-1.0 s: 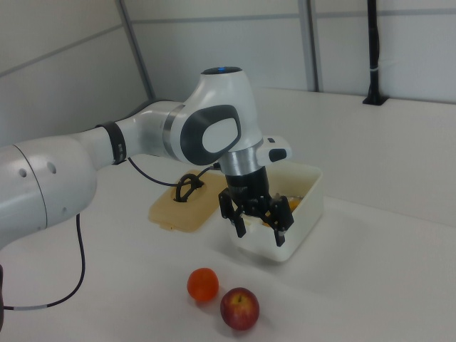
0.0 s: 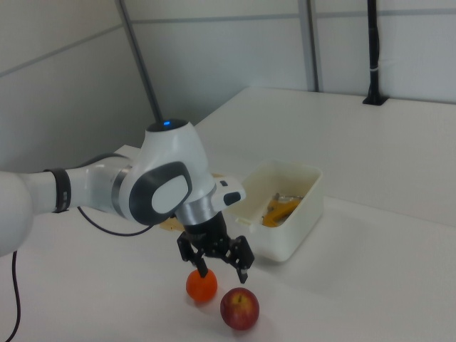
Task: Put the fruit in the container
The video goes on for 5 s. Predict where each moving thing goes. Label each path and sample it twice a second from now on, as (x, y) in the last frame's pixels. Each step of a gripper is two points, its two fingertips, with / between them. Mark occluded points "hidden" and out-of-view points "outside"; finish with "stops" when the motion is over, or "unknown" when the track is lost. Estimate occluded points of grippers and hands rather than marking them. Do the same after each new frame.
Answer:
red apple: (239, 309) (239, 309) (241, 302) (245, 288) (261, 256) (276, 224) stops
orange: (202, 286) (202, 286) (202, 286) (202, 286) (202, 286) (202, 286) (202, 286) (202, 286) (208, 272) (222, 240) (236, 209)
gripper: (244, 280)/(207, 275) (246, 303)/(210, 300) (258, 310)/(222, 310) (260, 283)/(227, 281) (271, 203)/(242, 193) (280, 205)/(251, 193) (236, 240)/(204, 231) (215, 268)/(182, 264) (213, 284)/(180, 284) (215, 285)/(189, 285) (239, 216)/(213, 212)

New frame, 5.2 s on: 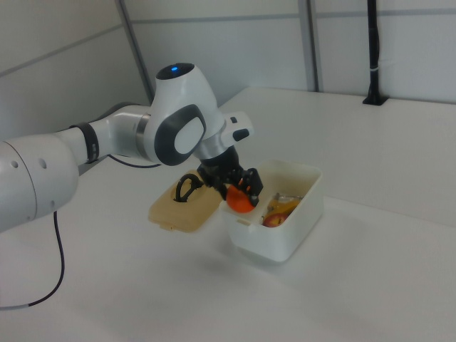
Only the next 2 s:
orange: (242, 197) (244, 213) (247, 224) stops
gripper: (255, 204)/(229, 199) (270, 197)/(240, 190) (270, 221)/(238, 211) (276, 233)/(242, 224) (278, 236)/(244, 228)

